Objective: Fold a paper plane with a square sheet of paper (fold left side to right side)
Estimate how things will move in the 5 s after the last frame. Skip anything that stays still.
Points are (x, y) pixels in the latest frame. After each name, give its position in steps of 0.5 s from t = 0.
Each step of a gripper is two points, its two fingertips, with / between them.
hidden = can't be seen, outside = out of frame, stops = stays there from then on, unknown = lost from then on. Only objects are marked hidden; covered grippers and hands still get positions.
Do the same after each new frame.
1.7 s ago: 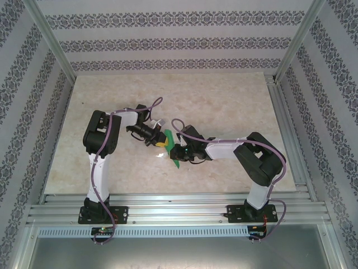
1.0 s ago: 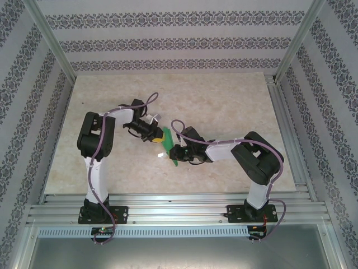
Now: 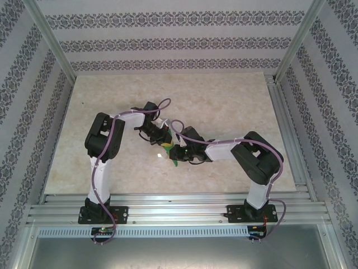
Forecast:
robot's left gripper: (171, 145)/(172, 145) (171, 145)/(172, 145) (171, 146)/(171, 146) (171, 145)/(171, 145) (171, 145)/(171, 145) (170, 143)/(170, 143) (169, 135)/(170, 135) (169, 141)/(170, 141) (169, 140)/(171, 140) (171, 131)/(172, 131) (172, 144)/(172, 144)
robot's right gripper: (170, 157)/(171, 157) (172, 160)/(173, 160) (171, 164)/(172, 164) (174, 173)/(176, 173) (169, 158)/(171, 158) (171, 163)/(173, 163) (171, 164)/(174, 164) (165, 146)/(167, 146) (168, 154)/(170, 154) stops

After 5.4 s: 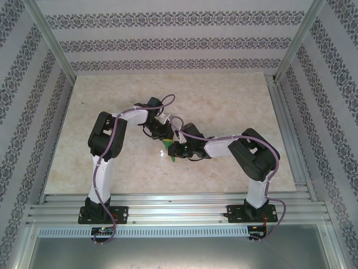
green paper plane: (167, 140) (168, 139) (168, 139) (170, 141) (171, 142) (172, 142) (172, 143) (166, 145) (159, 151) (161, 151) hidden
robot's left gripper: (172, 140)/(173, 140) (173, 130)/(173, 130) (172, 122)/(172, 122) (159, 105)/(161, 104) (144, 140)/(148, 138) (159, 144)/(163, 141) (165, 137)/(168, 136) (164, 135)/(164, 134) (153, 141)/(153, 141) stops
robot's right gripper: (168, 154)/(170, 155) (168, 154)/(170, 155) (168, 155)/(170, 155) (170, 157)/(175, 157) (179, 144)/(187, 143) (185, 148)/(195, 146) (189, 152)/(198, 150) (185, 153)/(194, 150) (168, 151)/(176, 148) (157, 159)/(165, 155) (160, 162)/(165, 159)

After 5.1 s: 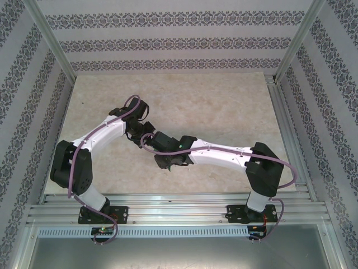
green paper plane: hidden (162, 151) (162, 151) (162, 151) (172, 147) (182, 144) (189, 141) (190, 142) stops
robot's left gripper: (155, 142)/(155, 142) (155, 143)/(155, 142) (155, 143)/(155, 143) (155, 143)/(155, 143) (141, 126)/(152, 116) (127, 140)/(140, 131) (126, 139)/(139, 130) (124, 139)/(138, 131) (106, 138)/(124, 130) (84, 148)/(105, 140) (91, 142)/(112, 137)
robot's right gripper: (160, 162)/(165, 159) (159, 160)/(166, 157) (161, 160)/(166, 158) (166, 160)/(167, 159) (185, 149)/(185, 149) (190, 151)/(193, 150) (192, 152)/(193, 151) (191, 151)/(196, 149) (208, 130)/(227, 129) (249, 134)/(269, 141) (240, 124)/(259, 128)

